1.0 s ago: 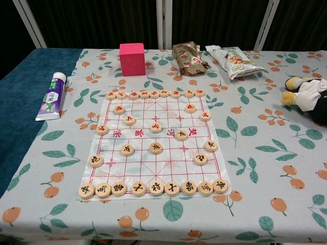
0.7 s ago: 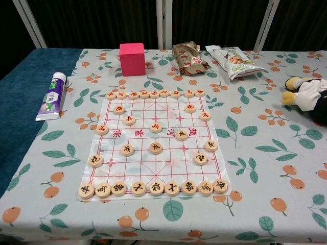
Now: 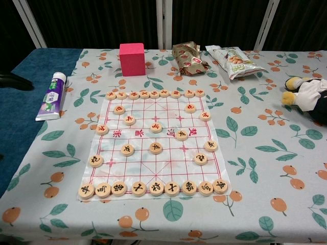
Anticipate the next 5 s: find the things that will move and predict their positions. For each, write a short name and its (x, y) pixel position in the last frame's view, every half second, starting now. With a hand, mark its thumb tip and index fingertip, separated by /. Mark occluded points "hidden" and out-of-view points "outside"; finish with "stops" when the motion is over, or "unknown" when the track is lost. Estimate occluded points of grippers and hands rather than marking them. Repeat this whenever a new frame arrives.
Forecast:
round wooden chess piece with black character: (96, 161) (96, 161) (96, 161) (96, 161) (95, 161) (94, 158) (94, 138) (108, 108) (108, 91) stops
left robot hand: (2, 156)/(33, 88) (73, 168)/(100, 117) (90, 170)/(107, 140) (94, 171)/(106, 148) (96, 169)/(103, 154) (96, 166)/(99, 152) (95, 145)/(100, 132) (109, 114)/(114, 103) (109, 96)/(112, 86) (110, 94)/(112, 85) (112, 95)/(114, 86)

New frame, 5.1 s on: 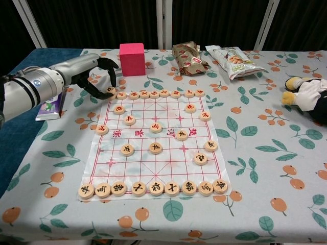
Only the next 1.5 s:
left robot hand: (112, 95)/(114, 86) (111, 95)/(117, 77) (108, 91)/(118, 62) outside

